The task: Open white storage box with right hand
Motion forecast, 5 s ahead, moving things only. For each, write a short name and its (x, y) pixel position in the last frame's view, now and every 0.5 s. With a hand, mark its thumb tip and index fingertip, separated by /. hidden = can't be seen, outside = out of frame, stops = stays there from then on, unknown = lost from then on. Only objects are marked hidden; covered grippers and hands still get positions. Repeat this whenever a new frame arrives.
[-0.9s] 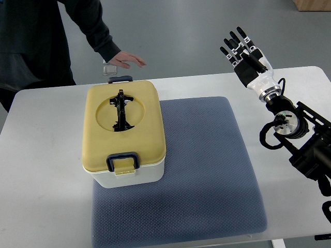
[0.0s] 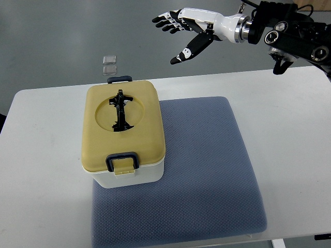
yellow lid with black handle: (124, 126) (124, 126) (124, 126) (124, 126) (126, 116) (128, 106) (140, 93) (213, 91) (228, 124) (210, 138) (199, 146)
white and black robot hand: (171, 63)/(153, 21) (154, 81)/(115, 52) (135, 94)/(92, 67) (129, 106)/(87, 79) (130, 95)/(96, 77) (131, 84)/(105, 75) (144, 69)/(124, 68) (219, 70)/(199, 69) (235, 106)/(216, 102) (232, 121)/(205, 101) (226, 82)/(200, 61)

